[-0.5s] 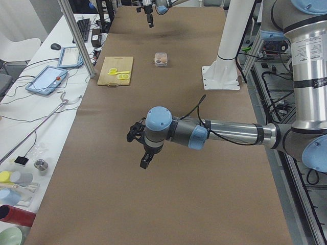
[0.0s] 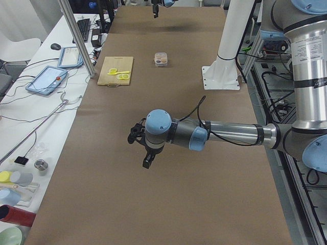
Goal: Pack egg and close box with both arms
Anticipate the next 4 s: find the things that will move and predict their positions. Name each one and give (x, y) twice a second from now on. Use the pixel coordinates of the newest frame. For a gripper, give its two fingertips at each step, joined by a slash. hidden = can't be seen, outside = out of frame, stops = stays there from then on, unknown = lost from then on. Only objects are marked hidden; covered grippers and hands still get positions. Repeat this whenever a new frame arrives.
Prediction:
robot's left gripper: (148, 165)/(156, 149) (151, 165)/(157, 148) (153, 169)/(157, 151) (156, 173)/(158, 154) stops
robot's right gripper: (155, 19)/(157, 18) (164, 13)/(165, 12) (168, 10)/(169, 8) (167, 9)/(169, 7) (165, 8)/(167, 6) (160, 7)/(162, 3) (156, 6)/(158, 1) stops

